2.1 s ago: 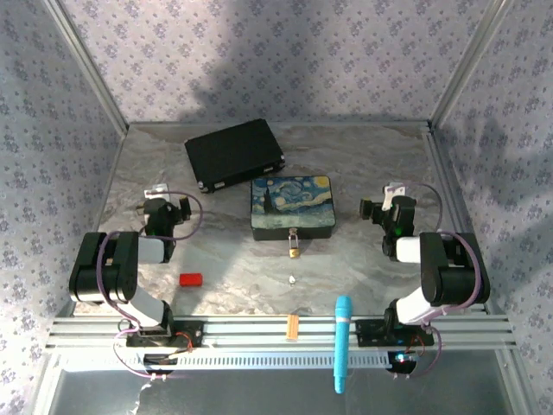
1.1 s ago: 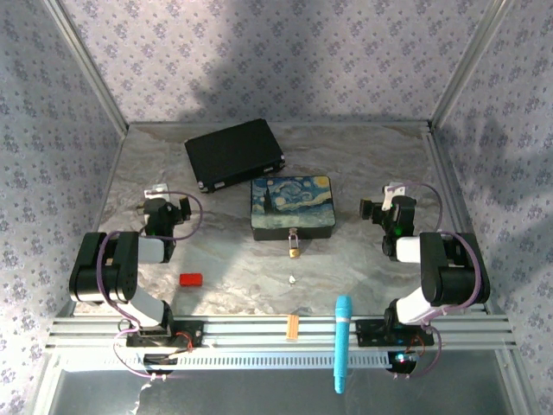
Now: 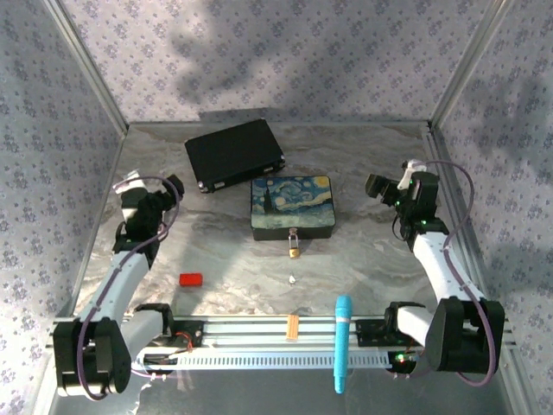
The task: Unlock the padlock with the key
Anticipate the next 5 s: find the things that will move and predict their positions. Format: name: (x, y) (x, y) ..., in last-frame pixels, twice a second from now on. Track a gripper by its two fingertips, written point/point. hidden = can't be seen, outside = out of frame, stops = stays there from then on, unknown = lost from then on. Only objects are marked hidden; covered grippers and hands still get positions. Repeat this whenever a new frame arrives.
small silver key: (292, 279) (292, 279) (292, 279) hidden hidden hidden hidden hidden hidden hidden (283, 256)
robot's left gripper: (146, 194)/(171, 178) (214, 222)/(238, 213) (241, 255)/(264, 249) (244, 259)/(267, 252) (244, 257)/(267, 250) (244, 259)/(268, 251) (243, 258)/(267, 251) (246, 258)/(269, 249) (268, 260)/(283, 245) (282, 254)/(288, 241) (286, 249)/(287, 248)
robot's right gripper: (373, 178)/(401, 185) (320, 226)/(344, 228) (292, 271)/(308, 269) (290, 282)/(300, 281) (294, 281)/(299, 281) (292, 281)/(298, 281) (287, 280)/(293, 280) (294, 280)/(295, 280) (304, 271)/(304, 271) (288, 262)/(288, 261) (285, 258)/(286, 258)

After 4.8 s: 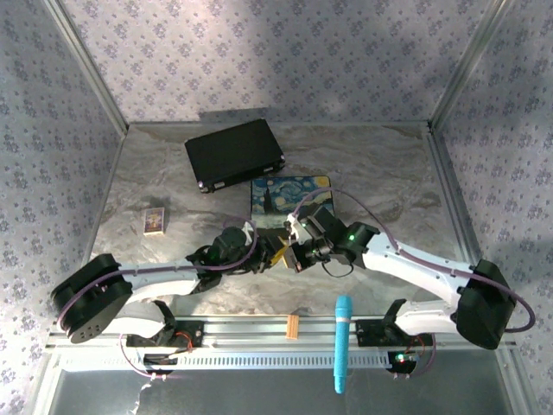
small silver key: (283, 256) (283, 256) (282, 255) (282, 255) (283, 256) (281, 257) (275, 253) (271, 249) stops
robot's left gripper: (284, 250)/(286, 246) (284, 249)/(284, 249) (279, 252)/(285, 244) (286, 252)/(286, 251) (283, 250)/(283, 250) (281, 252)/(281, 252) (277, 248)/(277, 248) (277, 237)/(277, 237) (277, 233)/(277, 233) (278, 238)/(278, 238) (276, 239)/(276, 239)
robot's right gripper: (286, 260)/(286, 260) (288, 256)/(288, 256) (287, 258)/(288, 258) (285, 259)/(285, 258) (286, 257)/(287, 257) (292, 259)/(294, 259) (275, 255)/(284, 254) (272, 249)/(276, 248) (275, 246)/(275, 246) (281, 247)/(283, 247) (274, 246)/(278, 246)

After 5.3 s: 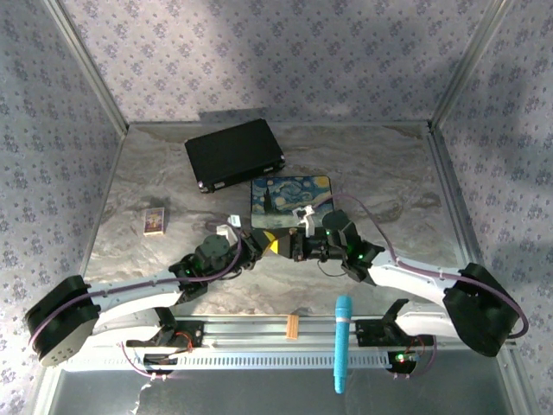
small silver key: (270, 245) (271, 244) (269, 247) (268, 250) (265, 247) (254, 239) (252, 236) (249, 232) (251, 232) (258, 236) (278, 235)
robot's left gripper: (274, 238)/(274, 238) (270, 242)/(273, 235) (272, 248)/(277, 242) (274, 244)/(275, 243) (268, 240)/(268, 240) (255, 220)/(255, 219) (253, 215)/(253, 215) (250, 213)/(250, 213) (251, 213)/(251, 213) (258, 220)/(258, 220) (257, 230)/(263, 216)
robot's right gripper: (272, 246)/(273, 246) (272, 249)/(272, 249) (267, 258)/(267, 258) (267, 259)/(267, 259) (266, 252)/(274, 252) (256, 237)/(263, 240) (250, 230)/(253, 232) (248, 230)/(249, 231) (250, 231)/(251, 231) (261, 234)/(261, 234) (271, 234)/(271, 234)

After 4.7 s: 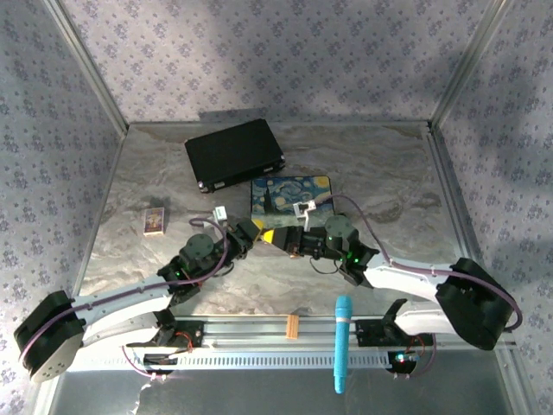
small silver key: (261, 237) (289, 234) (306, 238) (316, 246) (326, 253) (321, 253) (316, 250) (312, 246) (310, 242) (307, 239) (307, 238)
brass padlock: (294, 247) (294, 247) hidden hidden hidden hidden hidden hidden hidden (294, 229) (294, 229)
Starry Night tin box: (293, 207) (293, 207) (293, 207) (293, 207) (293, 207) (293, 207) (292, 207) (288, 204) (283, 201) (278, 197) (277, 196)
robot's left gripper: (261, 223)/(262, 223) (255, 230)/(267, 214) (274, 243)/(295, 240) (282, 247)/(300, 245) (296, 245)/(305, 243) (295, 250)/(303, 249) (298, 250)/(301, 250) (297, 239)/(299, 238) stops
robot's right gripper: (266, 235)/(266, 235) (284, 235)/(284, 235) (323, 246)/(323, 247) (327, 248)/(328, 248) (326, 252)/(327, 253) (323, 251)/(324, 252) (321, 249)/(321, 249) (316, 252)/(316, 252) (315, 243)/(315, 243) stops

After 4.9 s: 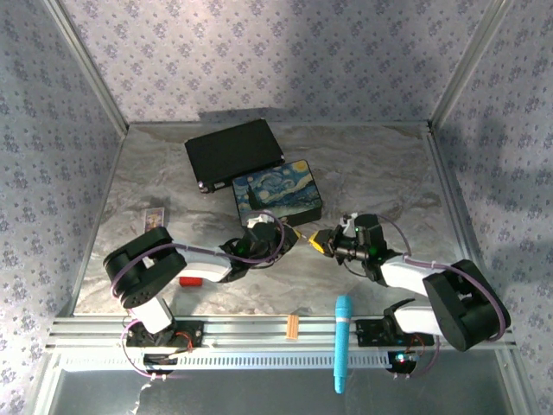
small silver key: (307, 238) (307, 239) (307, 239) (305, 239) (303, 237) (302, 238) (299, 237) (296, 236) (294, 236) (293, 238) (291, 239)
brass padlock: (294, 229) (295, 230) (295, 230) (294, 229) (292, 226) (288, 230) (285, 229) (283, 229) stops
Starry Night tin box: (277, 196) (277, 197) (277, 197) (276, 196) (274, 192) (271, 196) (269, 197) (268, 197) stops
robot's left gripper: (296, 236)/(297, 236) (297, 236)/(297, 236) (296, 236)/(297, 235) (297, 235)/(297, 235) (296, 232)/(296, 231) (292, 237)/(293, 236) (290, 236)/(291, 235) (287, 235)/(287, 234) stops
robot's right gripper: (311, 239)/(311, 239) (312, 240)/(312, 241) (311, 241)/(312, 241) (310, 240)/(310, 241) (308, 238)/(308, 238) (306, 236)/(306, 236) (304, 237)/(304, 238) (300, 237)/(300, 237) (298, 235)/(298, 235) (296, 237)/(296, 238) (294, 238)/(294, 239)

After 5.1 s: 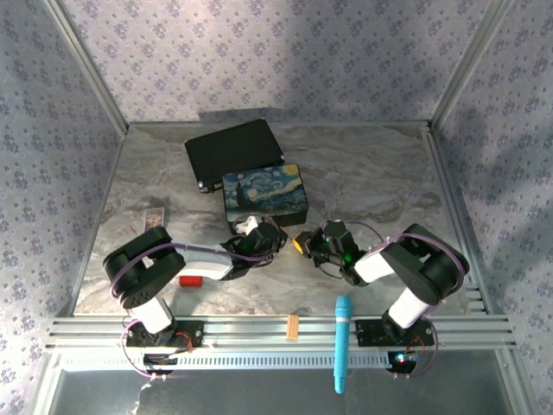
small silver key: (290, 239) (292, 235) (291, 238) (294, 243) (295, 246) (293, 248) (291, 250) (289, 253) (287, 256) (284, 258) (281, 260)
Starry Night tin box: (264, 198) (265, 198) (265, 199) (272, 202) (277, 204) stops
robot's left gripper: (284, 236)/(285, 235) (286, 235)/(287, 234) (286, 237)/(286, 236) (290, 243)/(291, 242) (289, 245)/(289, 244) (288, 248)/(289, 247) (288, 249)/(288, 248) (287, 248)/(288, 248) (287, 250)/(288, 250) (281, 252)/(282, 252) (279, 252)/(280, 252)
robot's right gripper: (293, 239)/(293, 239) (293, 234)/(293, 234) (292, 236)/(293, 237) (300, 244)/(310, 248) (303, 248)/(314, 241) (289, 257)/(296, 248) (292, 255)/(295, 250) (293, 253)/(293, 253) (293, 256)/(295, 254) (298, 245)/(321, 235) (304, 212)/(331, 216)

